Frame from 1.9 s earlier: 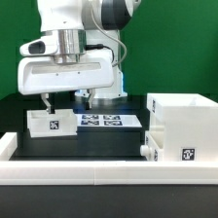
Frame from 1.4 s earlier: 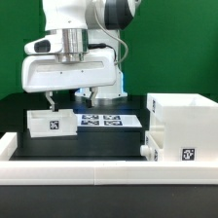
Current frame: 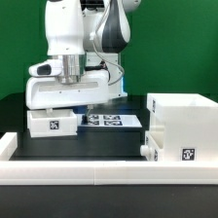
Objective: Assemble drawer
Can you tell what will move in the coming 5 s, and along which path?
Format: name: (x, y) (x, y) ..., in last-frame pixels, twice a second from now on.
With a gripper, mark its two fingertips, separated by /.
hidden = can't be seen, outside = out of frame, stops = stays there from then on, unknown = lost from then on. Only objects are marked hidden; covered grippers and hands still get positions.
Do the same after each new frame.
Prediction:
small white drawer with knob: (52, 123) (52, 123) (64, 119) (77, 116) (89, 116) (101, 115) (111, 116) (119, 119) (123, 123) (125, 126) (126, 128)
gripper: (56, 125)/(82, 123) (66, 125)/(75, 124) (75, 123)/(76, 122) (93, 116)/(94, 115) (110, 113)/(112, 112) (108, 113)/(109, 113) (110, 114)/(110, 114) (109, 116)/(109, 115) (113, 122)/(113, 121) (112, 123)/(112, 123) (113, 125)/(113, 125)

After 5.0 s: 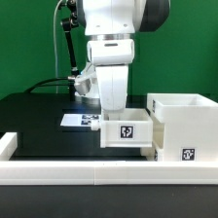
small white drawer with knob: (126, 128) (131, 128) (133, 129) (134, 129) stops
gripper: (113, 125)/(113, 125) (119, 126)/(118, 125) (119, 127)/(119, 126) (122, 127)/(122, 126) (122, 127)/(121, 127) (121, 128)/(120, 127) (123, 128)/(123, 127) (123, 128)/(123, 127) (122, 128)/(122, 127) (120, 128)/(120, 127) (120, 128)/(120, 127)

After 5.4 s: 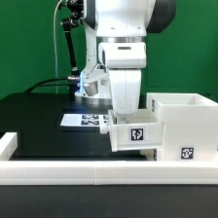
small white drawer with knob: (135, 130) (138, 130) (140, 130) (140, 130) (140, 130) (140, 130) (141, 129) (143, 129) (149, 129) (163, 129) (176, 129)
gripper: (120, 127)/(120, 126) (125, 127)/(125, 126) (126, 127)/(126, 126) (128, 129)/(126, 122) (126, 110)/(123, 102) (98, 112)/(97, 103) (92, 127)/(90, 117) (105, 140)/(103, 127) (114, 141)/(112, 127) (126, 140)/(121, 127) (148, 141)/(141, 127)

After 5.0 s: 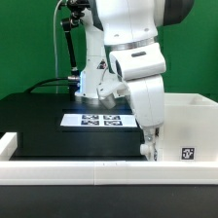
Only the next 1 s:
gripper: (148, 141)/(141, 127) (140, 142)/(134, 128) (106, 131)/(106, 120)

